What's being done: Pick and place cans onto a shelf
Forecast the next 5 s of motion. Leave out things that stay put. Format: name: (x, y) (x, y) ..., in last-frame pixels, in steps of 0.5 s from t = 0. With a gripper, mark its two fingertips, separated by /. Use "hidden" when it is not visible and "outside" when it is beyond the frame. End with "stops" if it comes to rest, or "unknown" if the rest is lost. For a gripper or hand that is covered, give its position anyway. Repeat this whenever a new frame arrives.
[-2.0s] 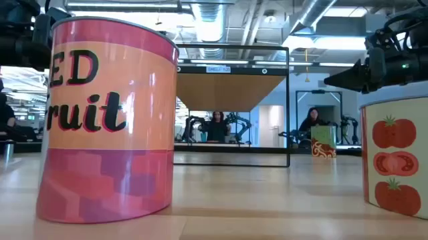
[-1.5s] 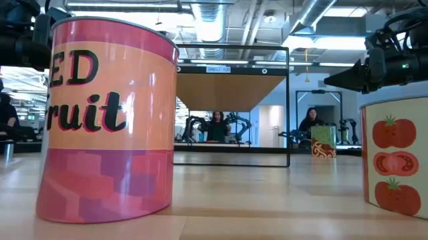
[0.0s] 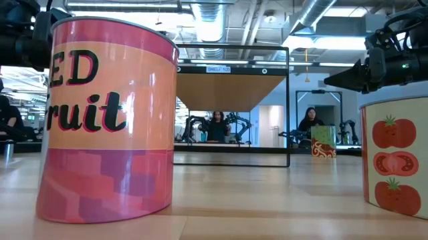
pink mixed fruit can: (108, 120) (108, 120) (108, 120) (108, 120) (108, 120) (108, 120) (108, 120) (103, 122) (157, 70) (225, 5) (209, 54)
robot's left gripper: (116, 61)/(116, 61) (111, 48)/(111, 48) (106, 11)/(105, 11) (114, 3)/(114, 3) outside outside (111, 21)/(64, 5) (76, 55)/(63, 52) outside outside (202, 45)/(202, 45)

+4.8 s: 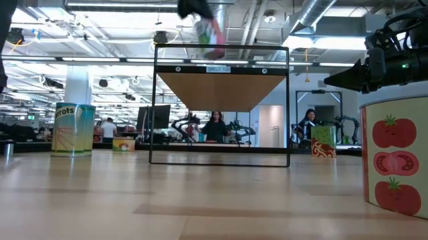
pink mixed fruit can: (210, 37) (208, 80) hidden hidden hidden hidden hidden hidden hidden hidden hidden
robot's left gripper: (211, 20)/(212, 20) (203, 65)/(203, 65) (204, 76)/(204, 76) (206, 75)/(206, 75) (206, 75)/(206, 75) (209, 68)/(210, 67) (220, 46)/(220, 45) (199, 29)/(199, 29) (180, 30)/(180, 30) (174, 39)/(174, 39) (173, 41)/(173, 41)
robot's right gripper: (325, 83)/(325, 83) (325, 83)/(325, 83) (325, 82)/(325, 83) (325, 83)/(325, 83) (325, 83)/(325, 83) (325, 83)/(325, 83) (325, 83)/(325, 83) (325, 83)/(325, 83) (325, 82)/(325, 83) (325, 70)/(325, 70) (333, 91)/(333, 91)

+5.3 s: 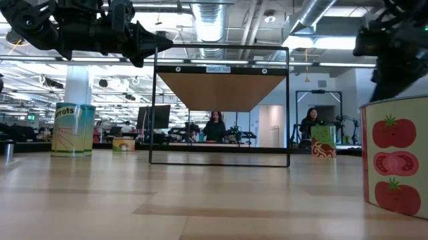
green and orange can: hidden hidden hidden (328, 84) (249, 63) hidden hidden hidden hidden hidden hidden
robot's left gripper: (173, 43)/(173, 43) (173, 48)/(173, 48) (172, 51)/(172, 51) (172, 52)/(172, 52) (172, 53)/(172, 53) (172, 54)/(172, 54) (172, 55)/(172, 55) (172, 56)/(172, 56) (172, 57)/(172, 57) (172, 58)/(172, 58) (171, 60)/(171, 60)
robot's right gripper: (372, 108)/(372, 108) (405, 134)/(402, 133) (394, 140)/(392, 139) (331, 61)/(331, 61) (242, 46)/(242, 46) (208, 73)/(208, 73) (203, 80)/(203, 80) (200, 70)/(200, 70) (197, 65)/(197, 65) (199, 77)/(199, 77) (218, 61)/(218, 61)

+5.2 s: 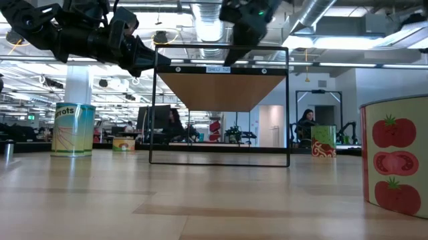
short yellow can: (124, 145) (124, 145) (124, 145) (124, 145) (124, 145) (124, 145) (123, 145) (122, 145) (120, 142) (130, 85) (174, 37)
robot's left gripper: (171, 62)/(171, 62) (170, 61)/(170, 61) (170, 63)/(170, 63) (158, 75)/(158, 75) (132, 110)/(132, 110) (132, 131)/(133, 132) (129, 138)/(130, 140) (124, 144)/(125, 145) (122, 140)/(122, 140) (130, 82)/(130, 82) (173, 28)/(173, 28)
robot's right gripper: (227, 66)/(227, 66) (261, 45)/(261, 45) (290, 53)/(290, 53) (299, 67)/(299, 67) (301, 72)/(301, 72) (301, 71)/(301, 71) stops

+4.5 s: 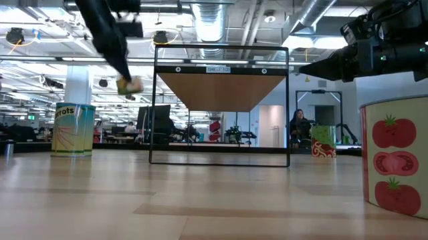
short yellow can: (130, 85) (174, 37) hidden hidden hidden hidden hidden hidden hidden hidden hidden
robot's left gripper: (130, 82)/(130, 82) (173, 28)/(173, 28) (202, 62)/(202, 62) (197, 74)/(197, 74) (199, 80)/(199, 80) (202, 76)/(203, 75) (209, 40)/(209, 40) (214, 60)/(214, 60) (205, 76)/(205, 76) (199, 67)/(199, 67) (192, 25)/(192, 25)
robot's right gripper: (301, 68)/(301, 68) (301, 68)/(301, 68) (301, 69)/(301, 69) (301, 69)/(301, 69) (301, 68)/(301, 68) (301, 67)/(301, 67) (303, 62)/(303, 62) (306, 57)/(306, 57) stops

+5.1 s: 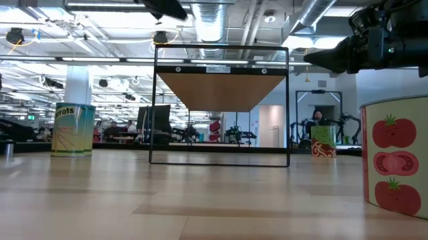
carrots can: (74, 130) (74, 130) (74, 130) (74, 130) (74, 130) (88, 110) (112, 76) (140, 67) (167, 57) (194, 48) (193, 49)
robot's left gripper: (186, 17)/(186, 17) outside (72, 61)/(72, 61) (82, 92)/(80, 92) (85, 101)/(81, 102) (79, 114)/(77, 114) (108, 49)/(108, 49) outside (189, 15)/(189, 15) (189, 25)/(189, 25) (190, 27)/(190, 27)

